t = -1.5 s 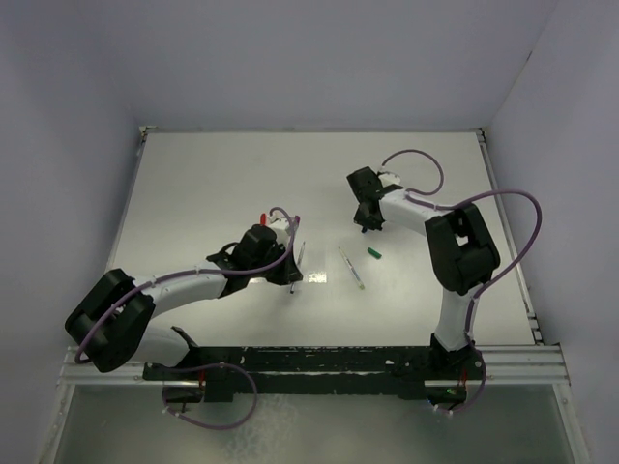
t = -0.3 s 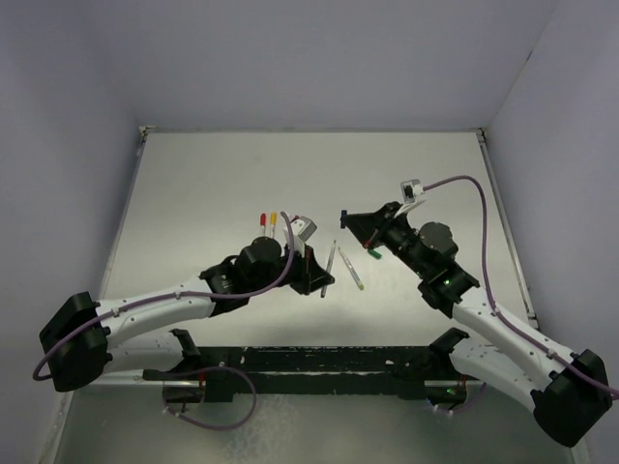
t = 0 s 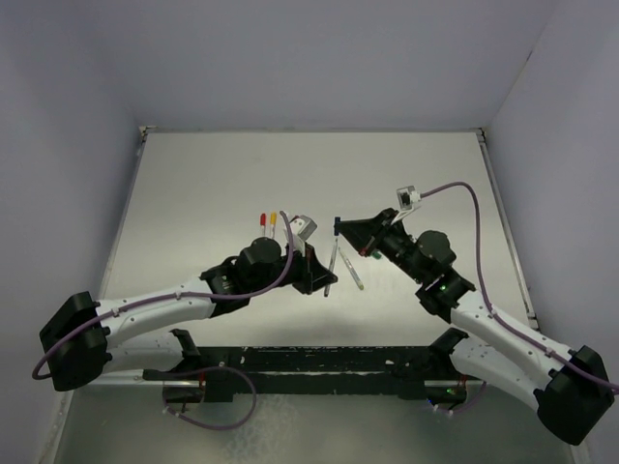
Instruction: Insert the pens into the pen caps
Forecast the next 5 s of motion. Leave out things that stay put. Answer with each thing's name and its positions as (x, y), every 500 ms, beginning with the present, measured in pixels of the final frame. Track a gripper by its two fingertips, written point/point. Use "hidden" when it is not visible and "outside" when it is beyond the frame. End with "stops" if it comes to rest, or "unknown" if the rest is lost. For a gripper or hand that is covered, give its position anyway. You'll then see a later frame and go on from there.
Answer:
white pen with blue tip: (332, 267) (331, 265) (331, 263) (328, 260) (323, 261) (316, 262) (310, 262) (309, 262) (309, 261) (311, 260) (316, 257)
blue pen cap: (337, 226) (336, 225) (335, 224) (330, 231) (325, 236) (320, 238) (314, 239) (313, 239) (313, 239) (316, 239) (322, 239)
robot's left gripper: (336, 276)/(336, 276) (336, 273)/(336, 273) (335, 272)/(335, 272) (334, 270)/(334, 270) (330, 266)/(330, 266) (319, 266)/(319, 266) (313, 267)/(313, 267) (315, 252)/(315, 252) (316, 261)/(316, 261) (308, 265)/(310, 265) (305, 253)/(310, 254)
robot's right gripper: (337, 223)/(337, 223) (335, 222)/(335, 222) (336, 221)/(336, 221) (332, 225)/(332, 225) (326, 235)/(326, 235) (320, 240)/(320, 240) (312, 241)/(312, 241) (321, 235)/(334, 233) (361, 227)/(378, 227) (372, 245)/(386, 246) (358, 257)/(368, 256)

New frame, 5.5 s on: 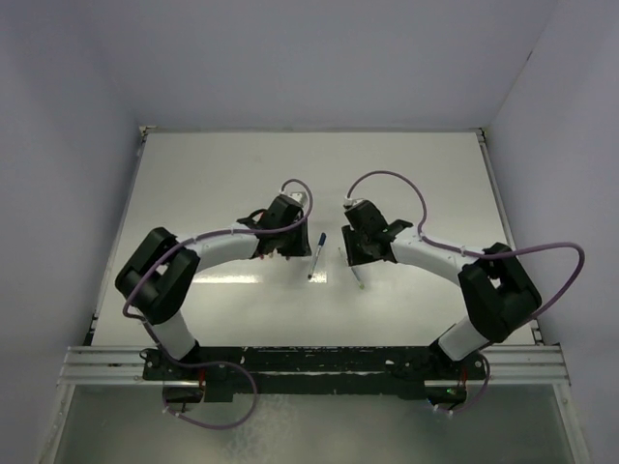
white pen with green tip: (351, 268) (351, 268) (345, 258) (340, 250) (336, 249) (327, 251) (315, 257) (305, 268) (305, 272) (303, 279) (298, 284)
robot's left gripper: (304, 252)/(310, 252) (300, 241)/(306, 242) (294, 258)/(302, 259) (323, 263)/(331, 268) (333, 257)/(342, 262) (334, 260)/(334, 260) (321, 266)/(321, 266) (310, 276)/(310, 276) (312, 279)/(312, 279) (305, 288)/(305, 288) (302, 294)/(302, 294)
robot's right gripper: (350, 260)/(359, 258) (342, 264)/(350, 262) (342, 260)/(342, 260) (336, 234)/(336, 234) (335, 240)/(335, 240) (328, 245)/(328, 245) (344, 237)/(353, 238) (366, 242)/(382, 247) (370, 236)/(392, 243) (365, 247)/(385, 256) (355, 255)/(374, 263)

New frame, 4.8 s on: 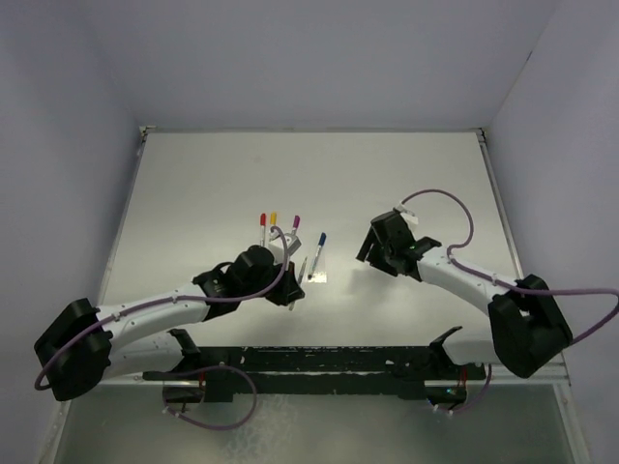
robot's right gripper: (359, 256)/(378, 265) (350, 246)/(368, 256) (354, 243)/(372, 254) (365, 244)/(383, 256) (363, 231)/(380, 242) (352, 216)/(368, 226) (373, 223)/(390, 232) (379, 235)/(395, 243) (368, 230)/(383, 237) (355, 236)/(368, 241) (355, 238)/(368, 243)

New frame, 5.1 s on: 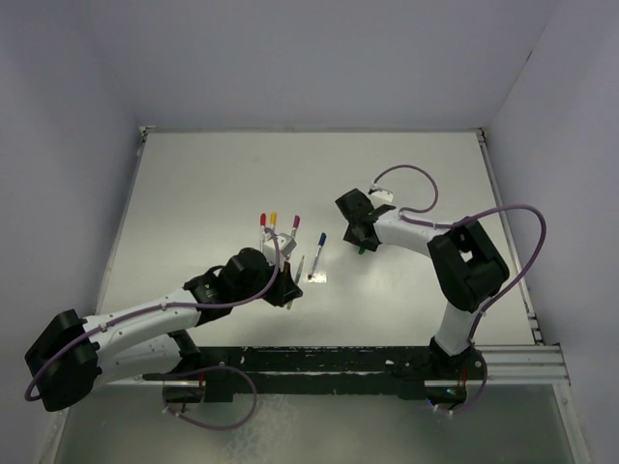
white pen with green tip: (296, 282) (296, 283) (296, 282) (302, 276) (318, 267) (325, 264) (326, 264) (326, 264) (324, 265) (320, 267) (316, 273)
green pen cap: (363, 247) (361, 247) (361, 248) hidden (338, 220) (332, 220) (332, 220) (328, 223) (326, 227) (321, 238) (319, 248)
robot's left gripper: (301, 291)/(301, 292) (300, 292)/(301, 292) (300, 292)/(300, 292) (306, 284)/(306, 284) (328, 276)/(328, 276) (334, 273)/(334, 273) (335, 273)/(335, 273) (335, 273)/(335, 273) (334, 272)/(334, 272) (332, 268)/(332, 268) (324, 279)/(324, 279)
robot's right gripper: (354, 240)/(367, 245) (361, 245)/(362, 246) (359, 246)/(359, 246) (346, 217)/(346, 217) (337, 214)/(337, 214) (333, 213)/(333, 213) (333, 215)/(333, 215) (328, 217)/(328, 217) (327, 218)/(327, 218) (323, 227)/(323, 227) (318, 245)/(318, 245)

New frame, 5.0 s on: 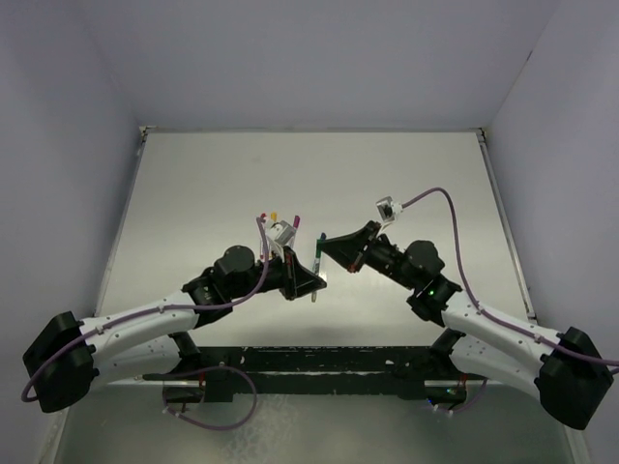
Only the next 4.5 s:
white pen with green tip: (316, 274) (310, 270) (308, 271) (313, 276) (337, 272) (349, 262) (346, 257) (337, 254) stops
green pen cap: (319, 248) (312, 245) (309, 247) (314, 251) (339, 249) (353, 242) (349, 238) (339, 235) stops
robot's left gripper: (325, 279)/(325, 279) (321, 276)/(321, 276) (315, 272)/(315, 272) (310, 256)/(317, 259) (297, 249)/(307, 255) (272, 258)/(289, 263) (251, 267)/(279, 270) (246, 266)/(275, 270) (241, 261)/(271, 264) (240, 262)/(270, 264)
robot's right gripper: (318, 246)/(318, 246) (313, 247)/(313, 247) (309, 241)/(309, 241) (311, 249)/(311, 249) (345, 241)/(345, 241) (356, 235)/(356, 235) (351, 233)/(353, 234) (351, 220)/(361, 223) (381, 204)/(402, 212) (404, 222)/(434, 233)

